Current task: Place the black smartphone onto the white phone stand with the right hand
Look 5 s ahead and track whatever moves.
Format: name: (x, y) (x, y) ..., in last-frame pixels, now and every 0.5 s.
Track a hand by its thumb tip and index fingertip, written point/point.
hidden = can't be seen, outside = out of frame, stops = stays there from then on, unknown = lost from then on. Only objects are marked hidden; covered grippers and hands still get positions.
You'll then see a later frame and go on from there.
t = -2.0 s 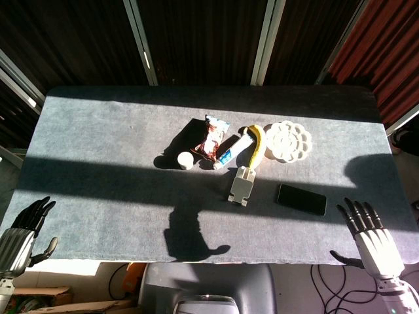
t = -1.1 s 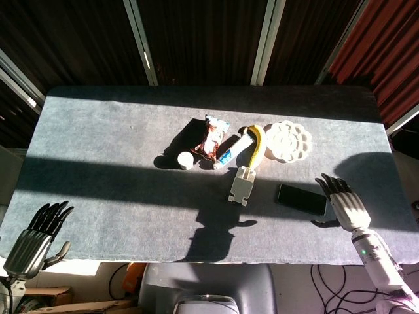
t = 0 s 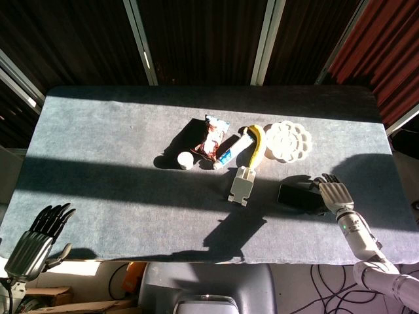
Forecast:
black smartphone: (302, 200) (301, 198) (302, 198) (304, 198) (311, 191) (322, 184) (327, 178) (310, 177) (287, 178) (263, 181) (253, 183)
right hand: (307, 213)/(310, 186) (306, 212)/(310, 186) (308, 213)/(311, 187) (308, 212)/(312, 186) (316, 205)/(319, 179) (324, 198)/(323, 172) (325, 191)/(320, 167) (308, 189)/(300, 168) (285, 190)/(274, 171) (263, 193)/(248, 174) (257, 192)/(238, 174)

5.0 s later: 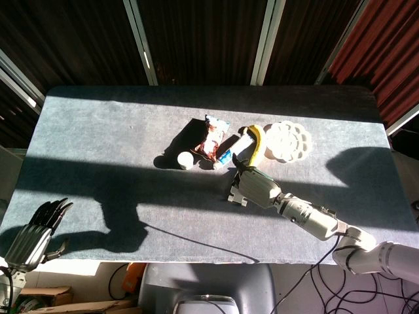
left hand: (67, 239)/(73, 203) (67, 241)/(74, 203) (69, 238)/(75, 203) (70, 239)/(76, 204) (71, 240)/(78, 205) (72, 242)/(79, 205) (72, 244)/(80, 205) (73, 243)/(81, 206) (72, 243)/(81, 206) (66, 237)/(69, 201) (55, 233)/(53, 198)
right hand: (257, 192)/(238, 174) (256, 192)/(235, 177) (256, 192)/(234, 179) (258, 189)/(234, 180) (261, 184)/(234, 177) (264, 182)/(234, 174) (266, 181)/(234, 172) (263, 181)/(230, 170) (263, 183)/(225, 164) (261, 189)/(238, 166) (319, 221)/(328, 181)

